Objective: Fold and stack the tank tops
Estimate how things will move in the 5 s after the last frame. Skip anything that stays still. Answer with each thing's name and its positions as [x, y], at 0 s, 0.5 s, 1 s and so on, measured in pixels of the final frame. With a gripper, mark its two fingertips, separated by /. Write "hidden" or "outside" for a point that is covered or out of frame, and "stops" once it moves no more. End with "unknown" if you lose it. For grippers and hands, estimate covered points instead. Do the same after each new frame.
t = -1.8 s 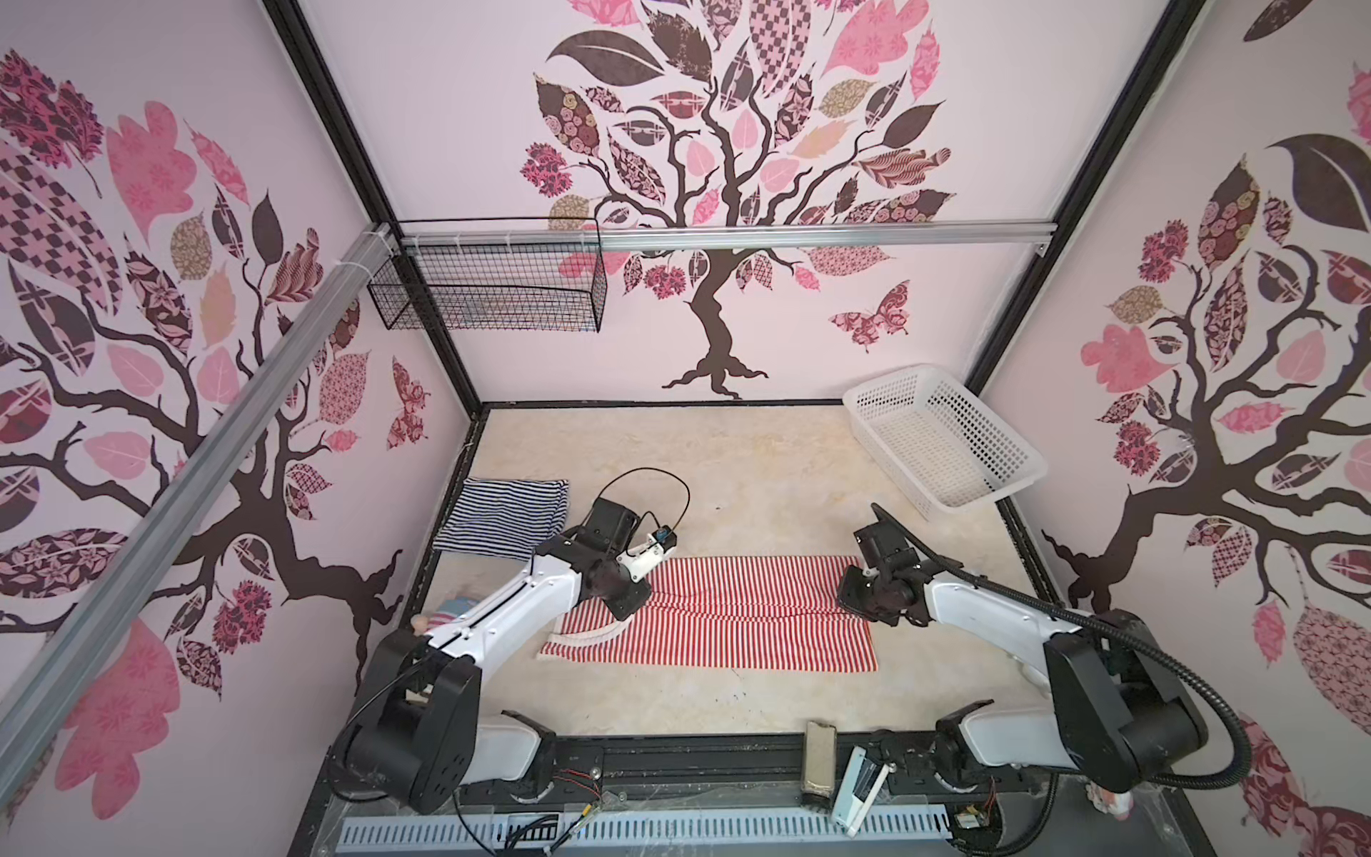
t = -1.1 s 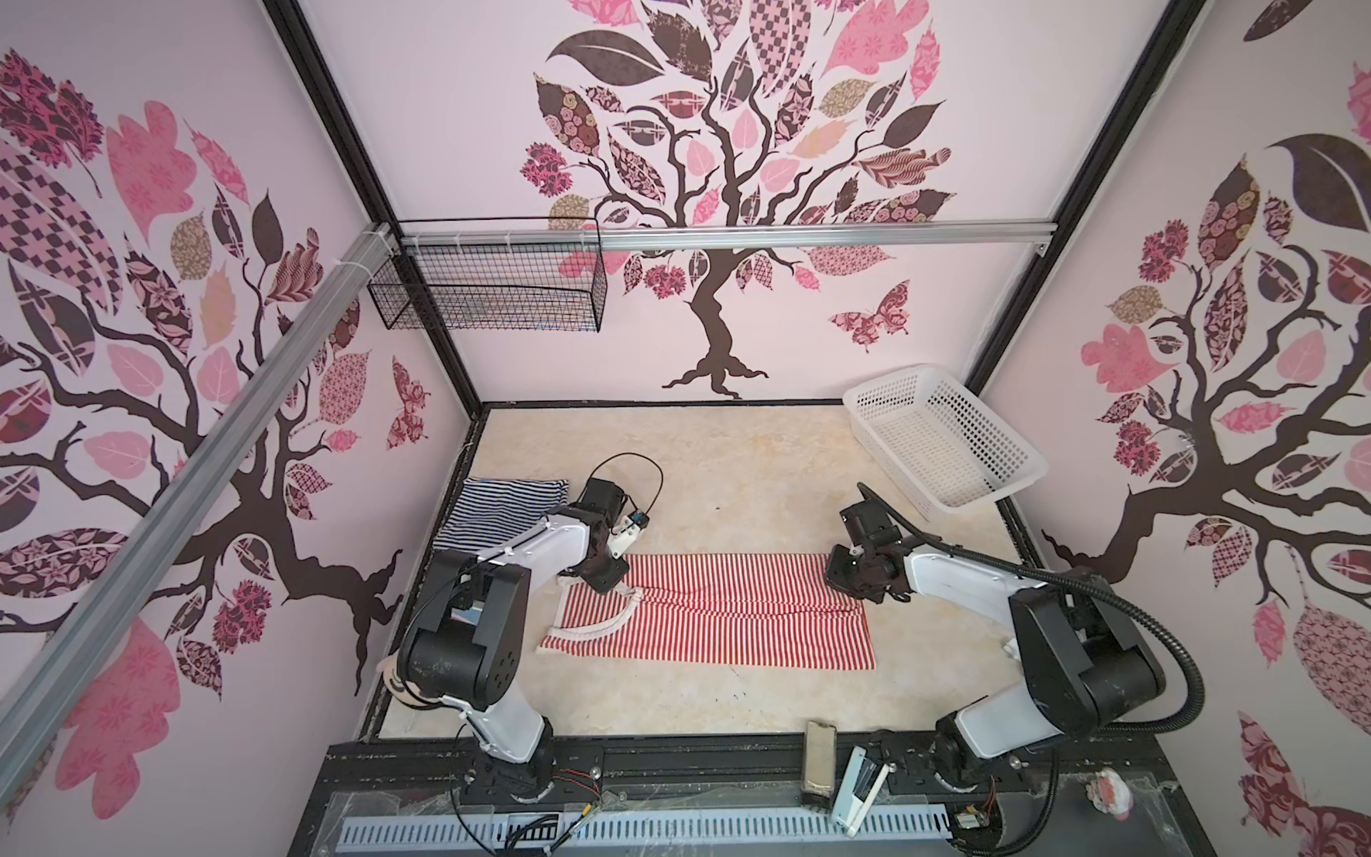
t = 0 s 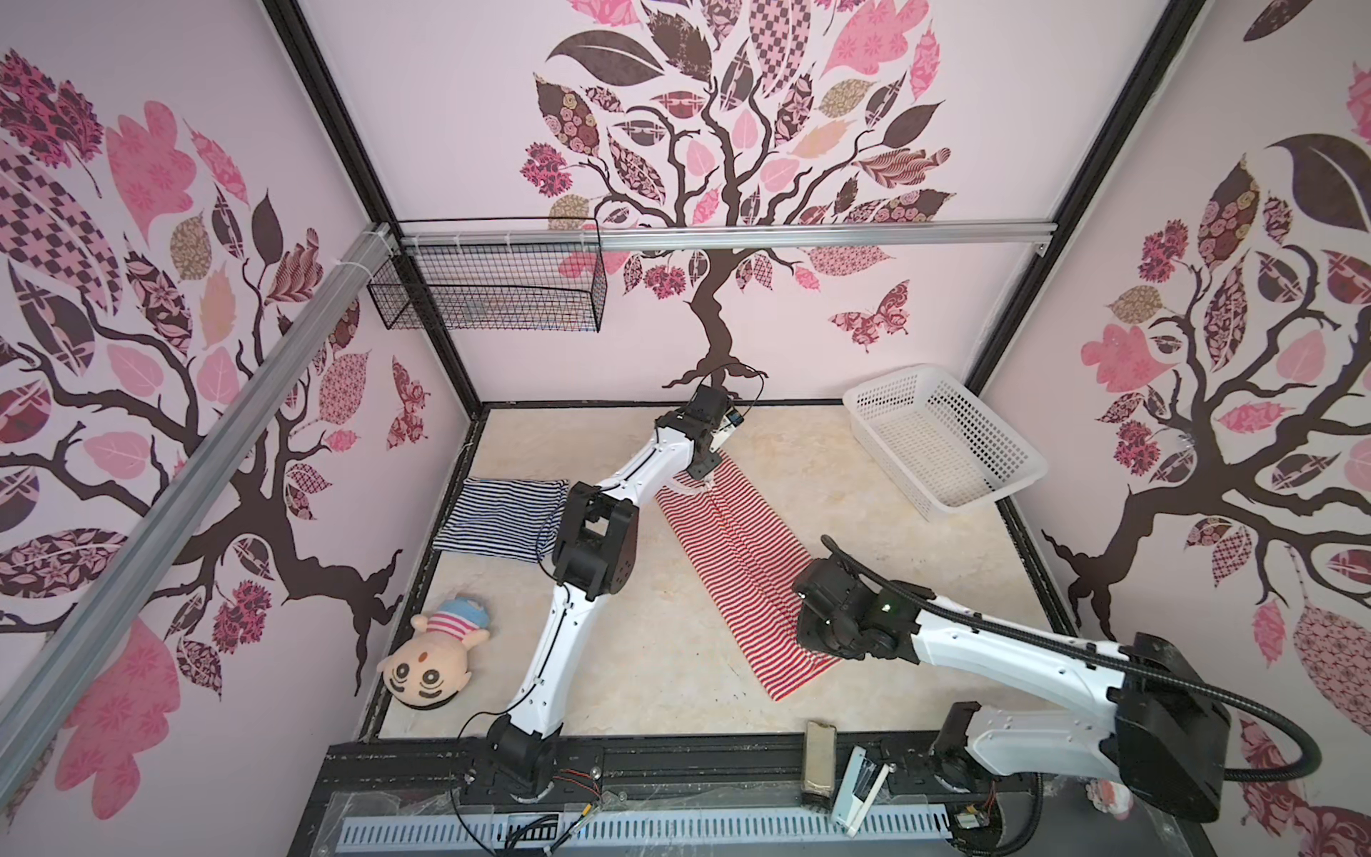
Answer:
red and white striped tank top: [754, 574] [758, 574] [754, 570] [742, 559] stops
left gripper: [696, 478]/[716, 463] [685, 527]/[705, 508] [685, 553]/[705, 534] [682, 535]/[701, 517] [671, 553]/[694, 535] [659, 613]/[686, 596] [653, 657]/[684, 641] [657, 675]/[691, 664] [660, 692]/[696, 683] stops
right gripper: [799, 632]/[814, 649] [814, 602]/[829, 617] [811, 611]/[826, 626] [780, 625]/[795, 641] [769, 639]/[783, 656] [782, 651]/[796, 668] [791, 659]/[804, 676] stops

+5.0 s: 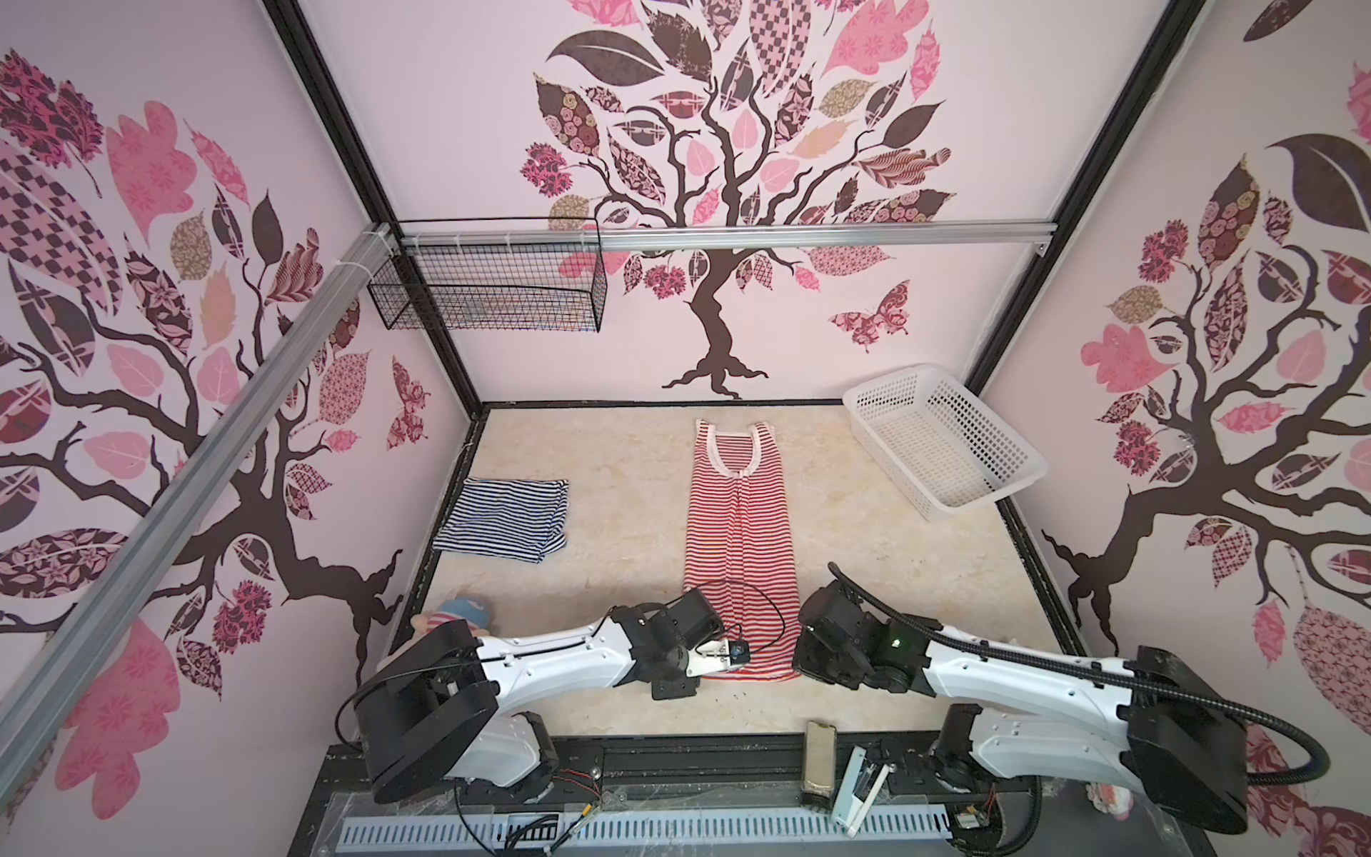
left gripper: [660, 696]/[694, 692] [662, 703]/[699, 699] [660, 676]/[704, 665] [657, 614]/[696, 596] [656, 557]/[683, 536] [661, 548]/[683, 528] [669, 562]/[692, 541] [672, 578]/[696, 558] [662, 593]/[687, 573] [654, 610]/[681, 591] [681, 595]/[707, 578]
right gripper: [795, 660]/[808, 677] [798, 655]/[809, 670] [794, 624]/[803, 638] [787, 557]/[795, 569] [766, 506]/[776, 517] [750, 507]/[761, 518] [750, 530]/[762, 543] [755, 556]/[768, 568] [761, 587]/[774, 600] [756, 621]/[771, 636] [771, 551]/[785, 564]

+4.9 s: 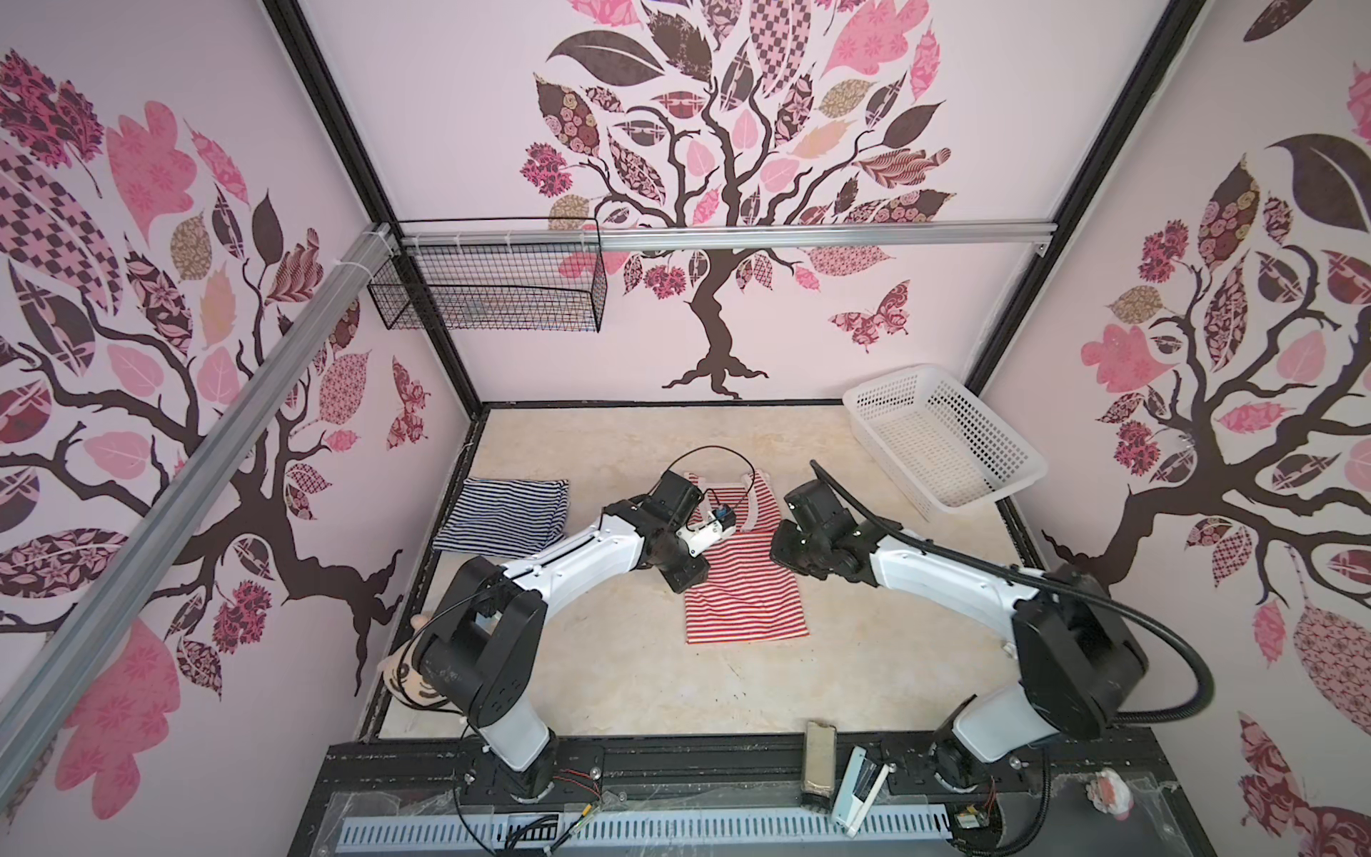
left gripper: [681, 591]/[707, 574] [681, 612]/[707, 596] [681, 632]/[707, 617] [662, 660]/[691, 646] [668, 666]/[703, 652] [684, 663]/[721, 651] stops
right gripper: [771, 553]/[786, 566] [769, 546]/[783, 558] [766, 538]/[779, 551] [774, 539]/[786, 552] [805, 605]/[816, 618] [805, 625]/[817, 638] [805, 629]/[818, 640] [810, 630]/[820, 641] [810, 623]/[820, 636] [808, 619]/[819, 632] [805, 614]/[816, 626]

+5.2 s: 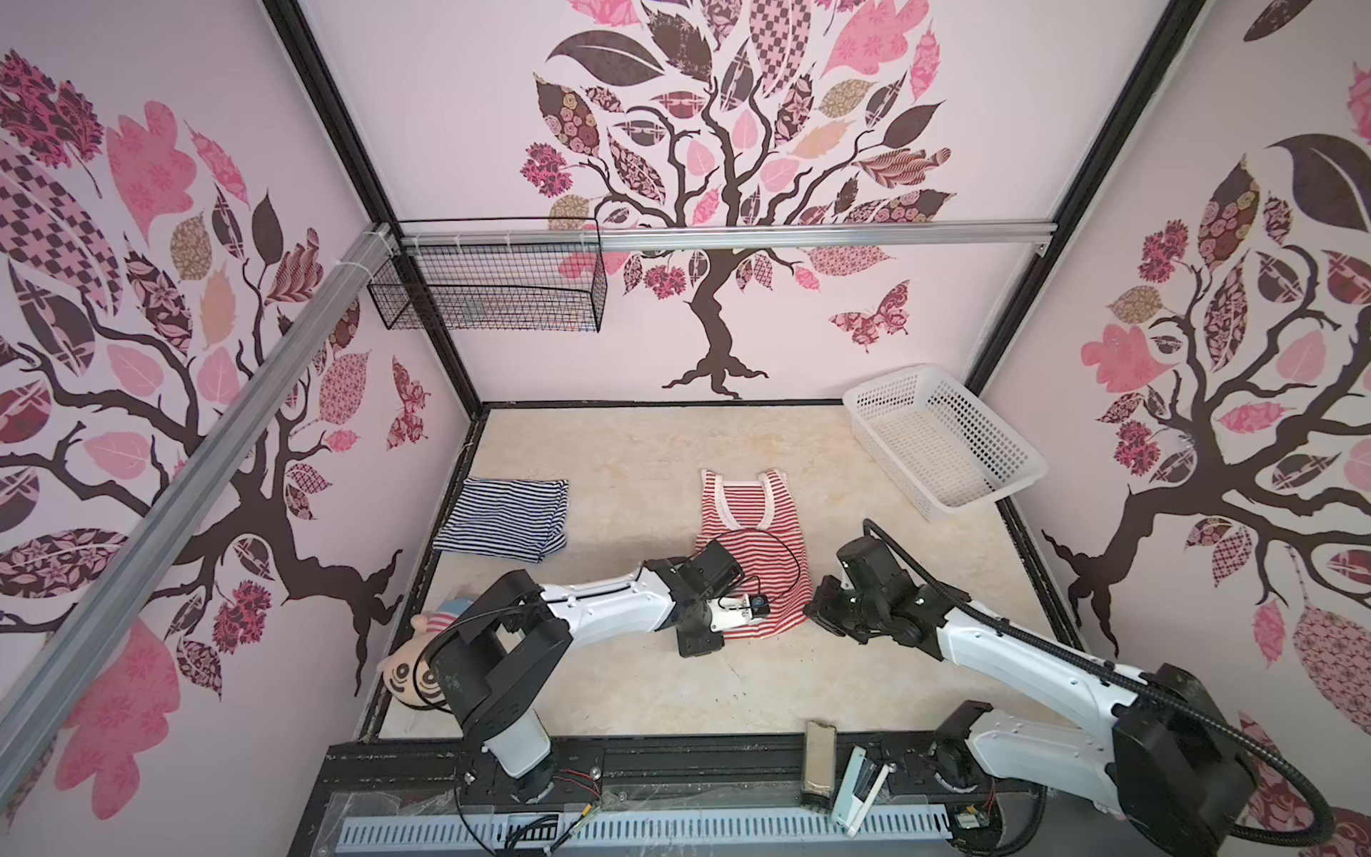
red and white striped tank top: [752, 557] [743, 563] [749, 615] [743, 632] [740, 623] [737, 623] [733, 623] [733, 623] [726, 623] [726, 623] [726, 602]
left gripper: [688, 656]/[722, 647] [688, 660]/[722, 653] [717, 690]/[745, 692] [736, 678]/[751, 678] [686, 632]/[699, 632] [668, 645]/[681, 643] [643, 628]/[677, 615] [655, 647]/[685, 634] [651, 653]/[679, 641] [651, 647]/[679, 632] [662, 613]/[688, 596]
right gripper: [803, 611]/[814, 621] [803, 611]/[814, 621] [820, 602]/[828, 613] [804, 565]/[813, 575] [750, 543]/[762, 552] [728, 536]/[745, 546] [728, 555]/[743, 563] [720, 553]/[735, 561] [711, 559]/[726, 568] [724, 555]/[739, 566] [756, 608]/[771, 619]

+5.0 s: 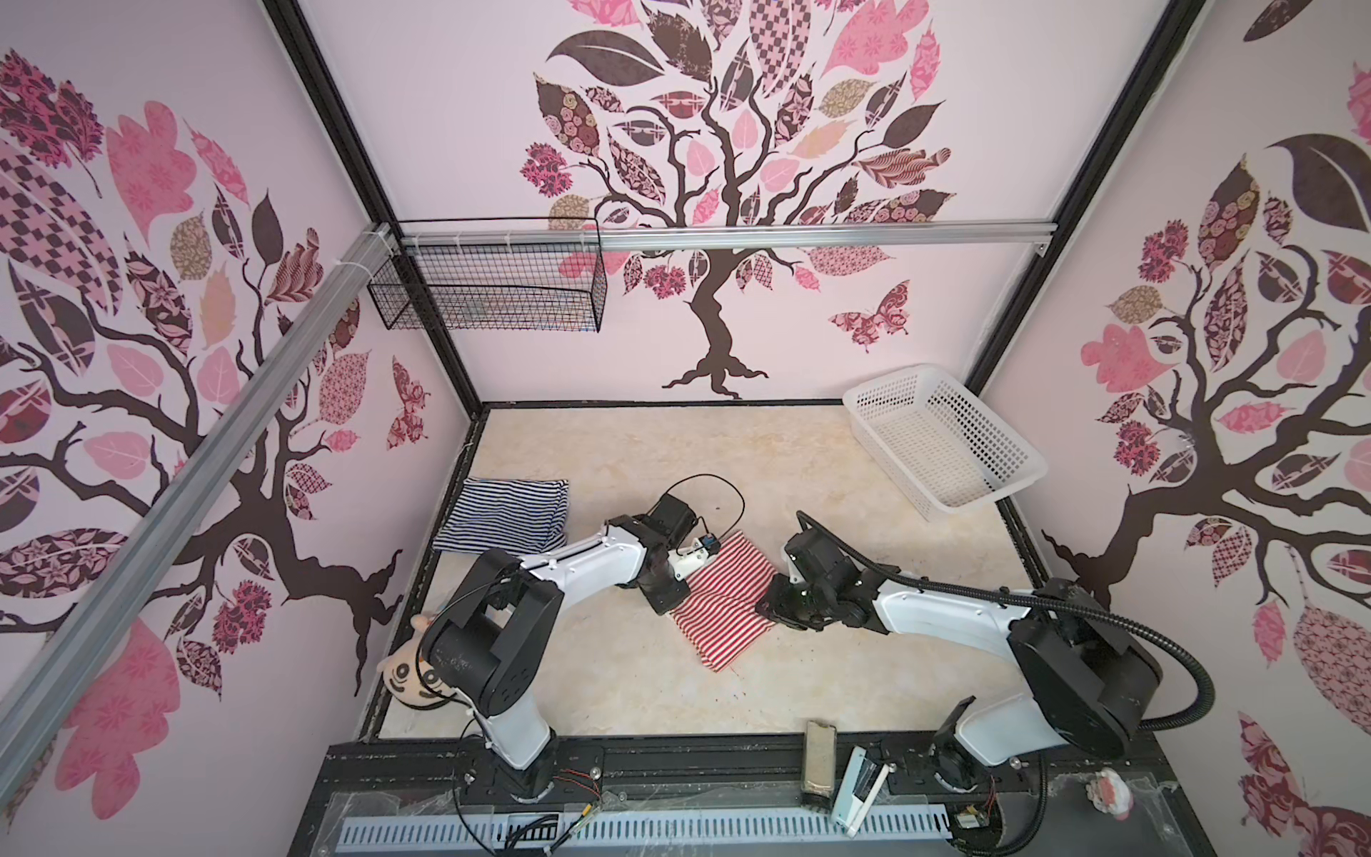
red and white striped tank top: [726, 602] [728, 602] [741, 609] [756, 617] stops
navy and white striped tank top: [503, 516] [503, 516] [503, 516] [503, 516] [503, 516] [503, 516] [503, 516] [503, 516] [511, 517] [550, 521] [589, 524]
left gripper: [662, 613]/[688, 596] [667, 604]/[695, 584] [681, 629]/[710, 611] [688, 660]/[718, 647] [683, 660]/[716, 649] [703, 660]/[734, 652] [695, 665]/[724, 656] [640, 608]/[666, 593] [560, 517]/[575, 495] [597, 522]/[612, 503] [635, 526]/[650, 512]
right gripper: [756, 608]/[771, 619] [763, 599]/[776, 611] [770, 599]/[783, 611] [784, 619]/[797, 630] [814, 626]/[827, 641] [801, 638]/[816, 653] [805, 641]/[819, 655] [805, 626]/[818, 641] [795, 615]/[810, 630] stops

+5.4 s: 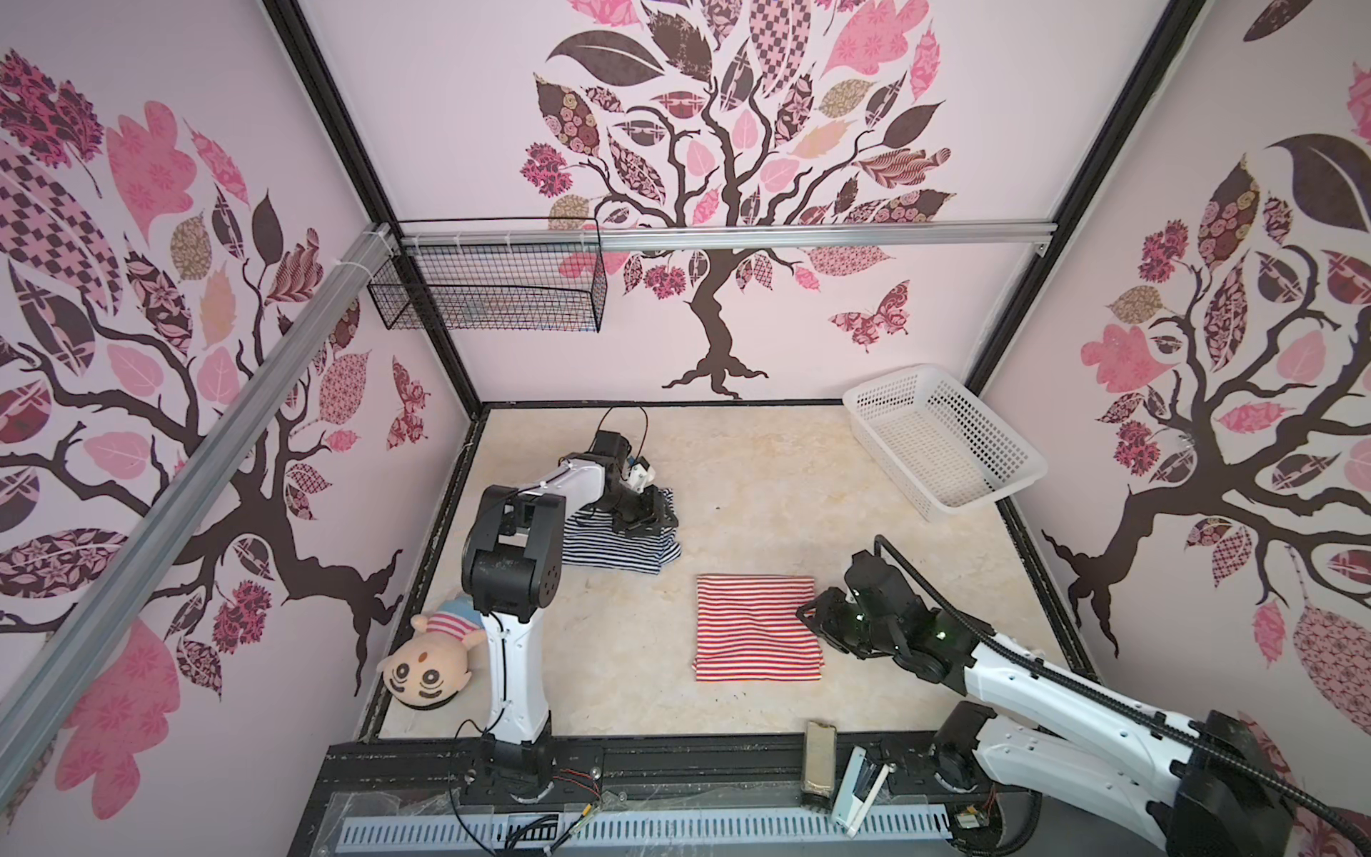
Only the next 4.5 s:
red and white striped tank top: [758, 628] [758, 628] [758, 628] [758, 628] [758, 628] [759, 629] [760, 632] [761, 634] [756, 617] [733, 571]
navy and white striped tank top: [617, 527] [649, 526] [679, 525] stops
left gripper: [662, 529]/[677, 518] [689, 514]/[707, 501] [713, 497]/[735, 482] [687, 583]/[708, 573] [702, 592]/[719, 582] [709, 597]/[723, 589] [709, 600]/[720, 593] [709, 602]/[718, 596] [707, 589]/[715, 582] [689, 539]/[699, 531]
right gripper: [797, 613]/[812, 628] [798, 608]/[812, 624] [799, 602]/[812, 619] [799, 585]/[812, 600] [805, 623]/[818, 638] [808, 643]/[820, 657] [808, 646]/[819, 658] [808, 647]/[818, 658] [801, 625]/[813, 638] [778, 583]/[791, 596]

